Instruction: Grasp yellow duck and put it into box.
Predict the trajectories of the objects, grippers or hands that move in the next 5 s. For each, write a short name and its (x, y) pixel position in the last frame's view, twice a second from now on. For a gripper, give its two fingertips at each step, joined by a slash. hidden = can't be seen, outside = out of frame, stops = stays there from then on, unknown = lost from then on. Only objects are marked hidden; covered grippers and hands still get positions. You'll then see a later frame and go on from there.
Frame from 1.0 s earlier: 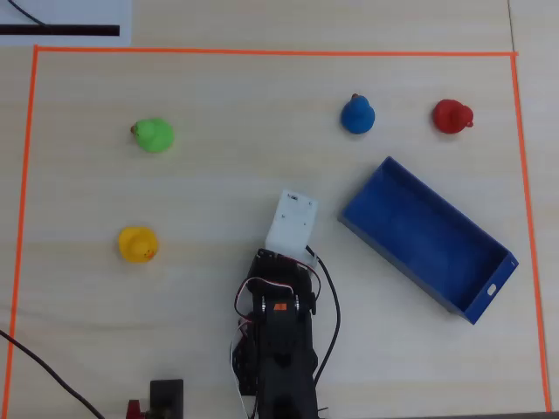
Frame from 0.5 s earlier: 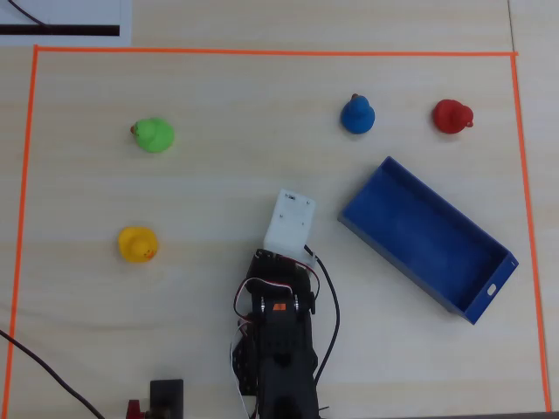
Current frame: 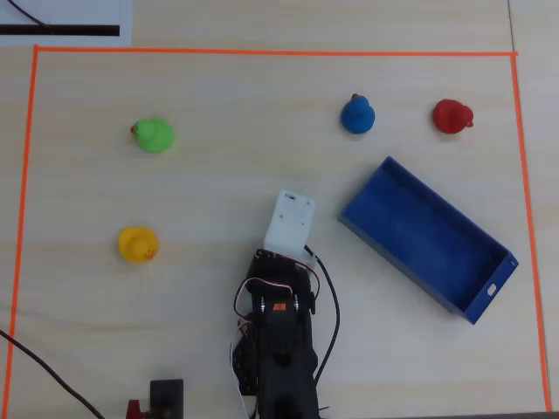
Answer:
gripper: (275, 257)/(275, 257) (275, 257)/(274, 257) (271, 242)/(271, 242) (242, 222)/(192, 223) (192, 226)/(136, 233) (181, 240)/(126, 245) (176, 254)/(122, 258) (167, 253)/(113, 256) (159, 249)/(109, 250) (151, 244)/(143, 244) (202, 165)/(195, 163)

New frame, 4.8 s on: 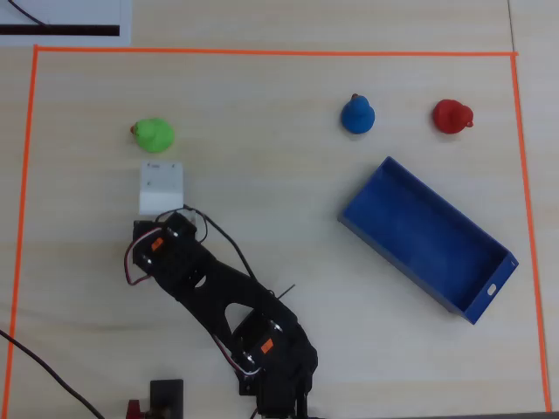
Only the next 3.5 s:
yellow rubber duck: hidden (361, 126) (507, 253) (480, 264) hidden (445, 264) stops
gripper: (166, 235)/(159, 234) (374, 139)/(368, 135) (509, 268)/(506, 261) (483, 279)/(479, 273) (453, 271)/(445, 258) (446, 231)/(434, 205) (284, 231)/(284, 231) (281, 258)/(281, 258)

